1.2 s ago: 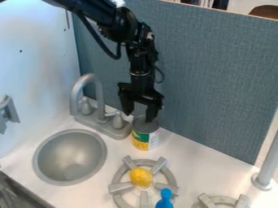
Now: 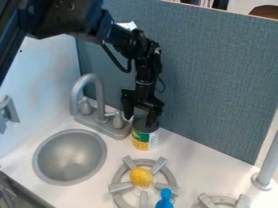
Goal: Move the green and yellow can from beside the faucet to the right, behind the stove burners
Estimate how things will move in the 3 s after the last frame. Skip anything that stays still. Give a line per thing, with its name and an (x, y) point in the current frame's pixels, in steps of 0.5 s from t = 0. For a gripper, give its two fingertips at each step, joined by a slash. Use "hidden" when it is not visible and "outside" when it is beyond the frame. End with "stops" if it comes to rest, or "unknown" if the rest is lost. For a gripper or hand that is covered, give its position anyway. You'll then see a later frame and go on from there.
green and yellow can: (146, 133) (146, 133) (155, 138) (175, 151) (193, 164) (203, 172) (203, 172)
black robot gripper: (128, 119)/(148, 127) (131, 120)/(151, 127) (139, 126)/(160, 134) (158, 142)/(178, 149) (175, 153)/(196, 161) (181, 150)/(204, 159) (174, 134)/(197, 145)

